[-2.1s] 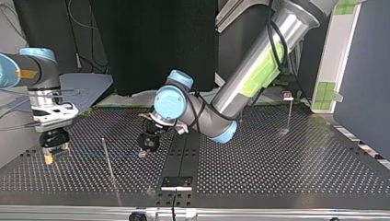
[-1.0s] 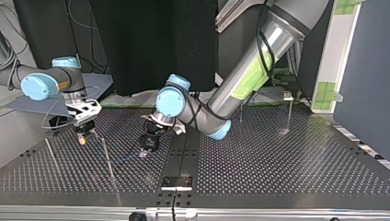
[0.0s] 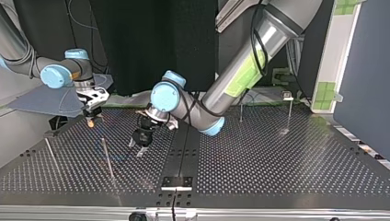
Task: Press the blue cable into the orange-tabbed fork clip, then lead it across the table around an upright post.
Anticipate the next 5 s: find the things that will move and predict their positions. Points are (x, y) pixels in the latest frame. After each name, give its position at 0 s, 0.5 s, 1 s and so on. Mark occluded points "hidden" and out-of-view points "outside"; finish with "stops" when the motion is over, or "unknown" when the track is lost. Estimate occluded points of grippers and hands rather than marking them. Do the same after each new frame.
robot's left gripper: (136, 151) (137, 149) (142, 141) (149, 138) (149, 134) (158, 127) (159, 138) (164, 147) stops
robot's right gripper: (95, 122) (100, 116) (102, 111) (101, 105) (102, 103) (102, 103) (102, 102) (106, 97) (104, 95) stops

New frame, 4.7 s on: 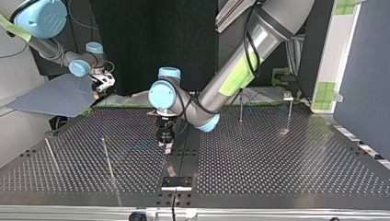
blue cable: (167, 137) (166, 137) (165, 137) (163, 136) (167, 137) (165, 137) (162, 137) (161, 134) (157, 131) (153, 132) (153, 132)
robot's left gripper: (165, 149) (164, 148) (159, 143) (161, 135) (168, 137) (164, 139) (157, 137) (160, 132) (142, 130) (121, 131) (119, 126)
robot's right gripper: (100, 95) (104, 92) (107, 89) stops

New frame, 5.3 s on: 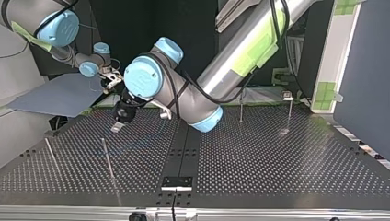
blue cable: (152, 132) (152, 132) (154, 133) (156, 133) (157, 133) (158, 133) (159, 133) (160, 132) (161, 129) stops
robot's left gripper: (116, 125) (117, 124) (120, 130) (129, 135) (129, 135) (139, 135) (142, 135) (142, 134) (136, 117) (119, 84) (132, 79)

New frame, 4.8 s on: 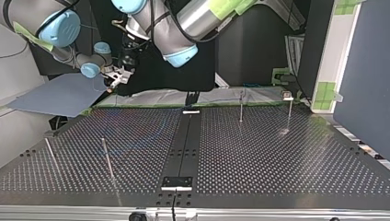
robot's left gripper: (123, 78) (145, 83) (158, 80) (176, 81) (195, 84) (204, 75) (213, 63) (215, 58) stops

